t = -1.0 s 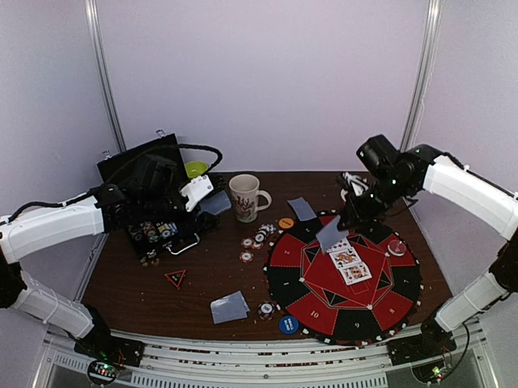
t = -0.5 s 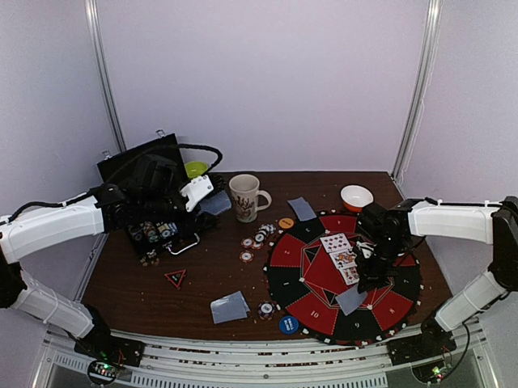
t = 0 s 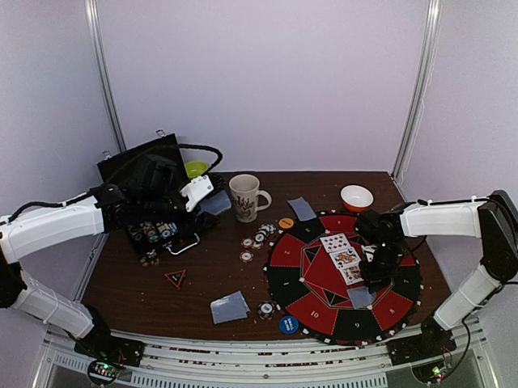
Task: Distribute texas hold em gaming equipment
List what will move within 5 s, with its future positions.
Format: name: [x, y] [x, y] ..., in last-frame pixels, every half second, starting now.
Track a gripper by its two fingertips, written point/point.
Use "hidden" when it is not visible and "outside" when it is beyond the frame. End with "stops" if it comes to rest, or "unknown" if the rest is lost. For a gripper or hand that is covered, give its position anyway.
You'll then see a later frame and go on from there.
blue-backed playing card: [215, 203] [215, 203] [215, 203] [215, 203] [215, 203] [215, 203] [223, 200] [249, 195] [331, 215] [367, 320] [368, 319]
right gripper: [370, 290]/[373, 293] [370, 277]/[380, 278] [369, 264]/[386, 264] [323, 232]/[337, 233] [224, 192]/[228, 200] [217, 196]/[220, 203] [226, 196]/[229, 200] [252, 191]/[254, 195] [338, 209]/[341, 212] [374, 310]/[376, 313] [376, 309]/[378, 312]

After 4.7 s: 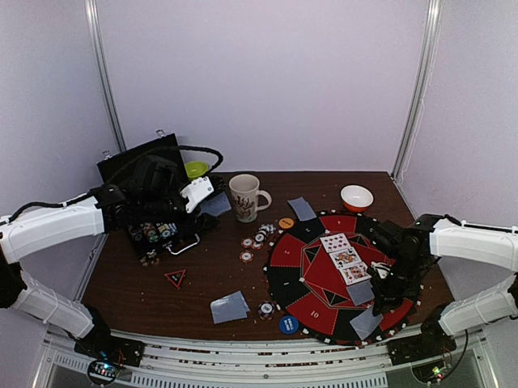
blue-backed playing card: [367, 323] [370, 315] stops
deck of blue-backed cards: [215, 205] [215, 205] [215, 205] [215, 205] [217, 211] [209, 235] [201, 248] [201, 250] stops
left gripper: [217, 221]/[223, 186] [217, 221]/[223, 186] [217, 221]/[223, 186] [217, 221]/[223, 186] [218, 227]/[226, 193] [207, 250]/[219, 219] [200, 264]/[211, 242] [201, 268]/[213, 250] [168, 218]/[173, 201] [142, 199]/[141, 183] [130, 227]/[127, 218]
right gripper: [373, 313]/[376, 315] [378, 306]/[381, 308] [379, 304]/[383, 306] [380, 299]/[393, 299] [371, 267]/[391, 266] [362, 241]/[378, 242] [359, 235]/[375, 239] [359, 234]/[375, 238] [372, 195]/[380, 208] [382, 182]/[383, 200] [385, 212]/[385, 229]

